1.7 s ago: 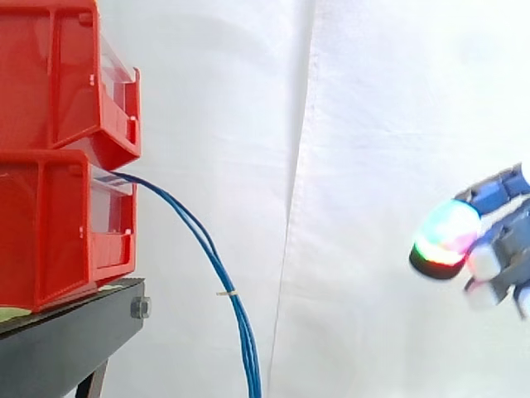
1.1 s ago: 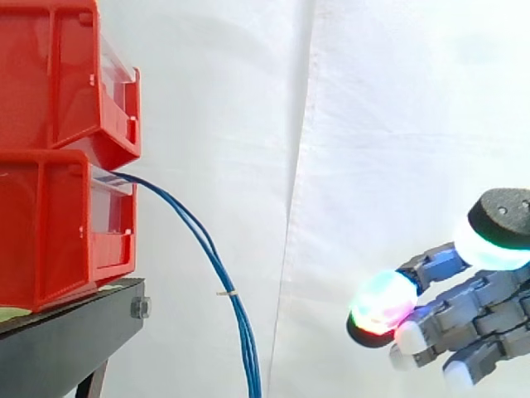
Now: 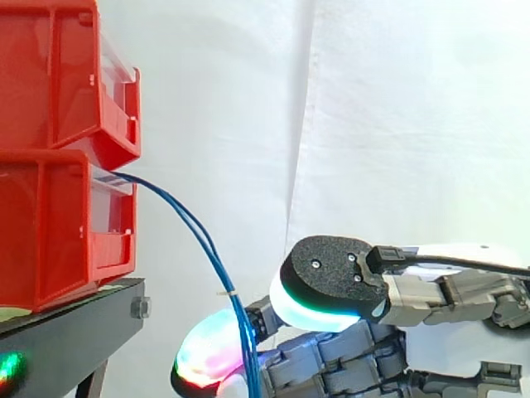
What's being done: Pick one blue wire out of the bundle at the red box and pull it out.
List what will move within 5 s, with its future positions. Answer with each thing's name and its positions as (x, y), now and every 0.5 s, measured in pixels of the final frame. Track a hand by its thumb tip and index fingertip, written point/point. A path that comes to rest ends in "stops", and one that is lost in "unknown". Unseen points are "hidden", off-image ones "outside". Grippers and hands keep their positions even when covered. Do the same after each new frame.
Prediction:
blue wire bundle: (220, 269) (220, 269) (221, 268) (223, 267) (223, 269) (225, 269) (228, 267) (233, 267) (236, 268) (234, 261) (245, 267)
five-fingered robot hand: (287, 297)/(207, 361) (281, 278)/(200, 347) (272, 265)/(196, 333) (271, 268)/(201, 330) (266, 271)/(205, 322) (261, 279)/(210, 317) (256, 287)/(214, 316) (253, 268)/(218, 316) (250, 268)/(220, 315) (245, 258)/(214, 301) (258, 268)/(230, 309)

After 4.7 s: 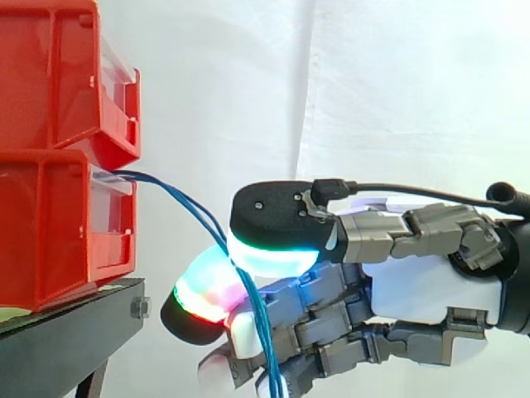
blue wire bundle: (234, 258) (253, 273) (279, 253) (305, 231) (313, 220) (317, 204) (318, 197) (318, 195) (319, 197) stops
five-fingered robot hand: (243, 253)/(211, 294) (267, 279)/(242, 320) (298, 255)/(272, 294) (320, 230)/(294, 266) (326, 216)/(302, 253) (328, 197)/(306, 231) (328, 190)/(309, 223) (329, 189)/(309, 222) (330, 191)/(310, 224) stops

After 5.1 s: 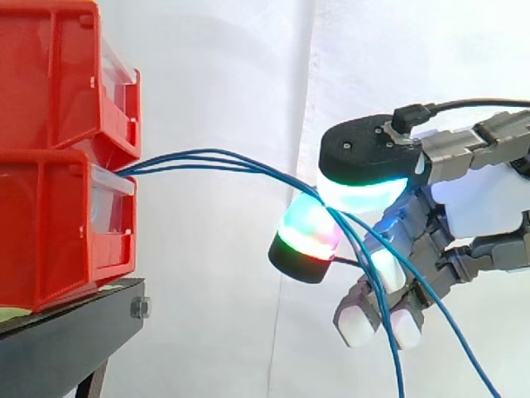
blue wire bundle: (320, 200) (319, 200) (315, 197) (317, 189) (319, 194) (321, 199) (323, 204) (324, 204) (325, 200) (323, 185) (323, 169)
five-fingered robot hand: (331, 195)/(311, 226) (330, 196)/(311, 226) (326, 191)/(308, 225) (327, 182)/(307, 213) (327, 185)/(310, 218) (328, 189)/(313, 223) (328, 192)/(316, 228) (329, 191)/(314, 231) (330, 186)/(312, 226) (329, 172)/(308, 210) (329, 155)/(307, 192)

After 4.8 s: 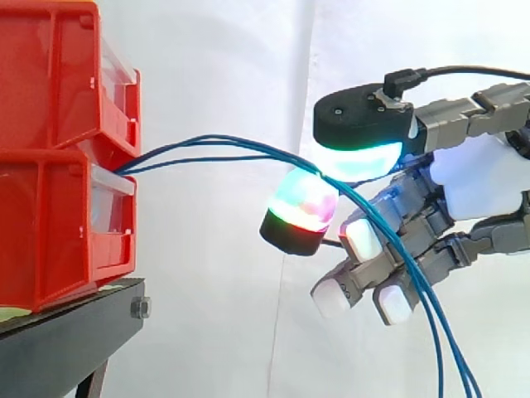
blue wire bundle: (321, 175) (325, 159) (329, 153) (331, 155) (335, 157) (334, 168) (334, 173) (334, 184) (334, 177) (337, 148) (340, 123)
five-fingered robot hand: (328, 162)/(306, 200) (330, 144)/(308, 181) (331, 136)/(311, 174) (330, 138)/(314, 177) (329, 142)/(316, 182) (332, 151)/(316, 191) (333, 137)/(317, 196) (338, 168)/(318, 205) (336, 162)/(317, 198) (336, 129)/(317, 168) (335, 100)/(318, 143)

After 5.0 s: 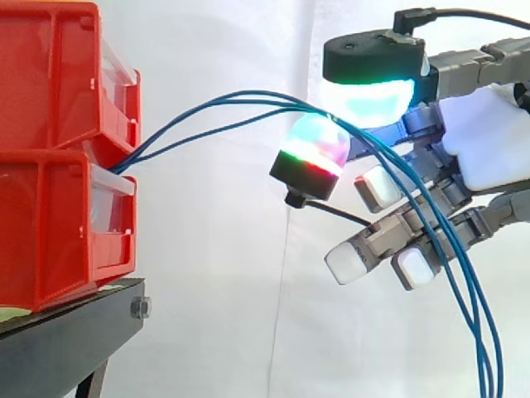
blue wire bundle: (340, 123) (341, 115) (347, 117) (346, 122) (341, 117) (339, 109) (340, 103) (340, 97) (342, 98) (345, 100) (348, 103)
five-fingered robot hand: (335, 100)/(318, 143) (335, 90)/(320, 139) (336, 84)/(321, 141) (338, 93)/(322, 144) (336, 91)/(318, 138) (335, 84)/(315, 129) (335, 78)/(315, 123) (335, 73)/(315, 117) (335, 73)/(315, 116) (335, 70)/(315, 119) (336, 59)/(318, 123)

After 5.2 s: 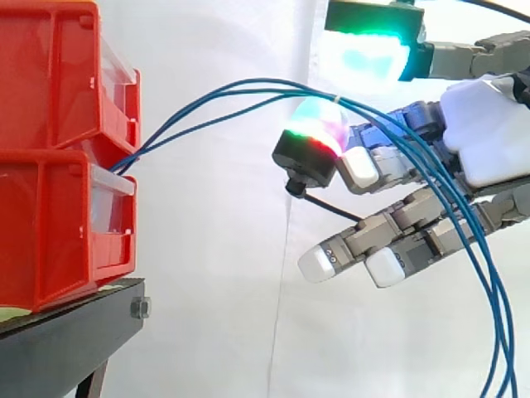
blue wire bundle: (349, 104) (339, 116) (336, 120) (338, 117) (342, 118) (343, 127) (341, 126) (340, 123) (339, 120) (336, 114) (343, 107)
five-fingered robot hand: (336, 55)/(319, 124) (339, 91)/(313, 133) (340, 106)/(311, 136) (341, 107)/(311, 134) (341, 102)/(313, 134) (337, 88)/(314, 140) (341, 103)/(312, 139) (343, 102)/(311, 136) (344, 101)/(311, 134) (345, 108)/(309, 129) (340, 29)/(312, 120)

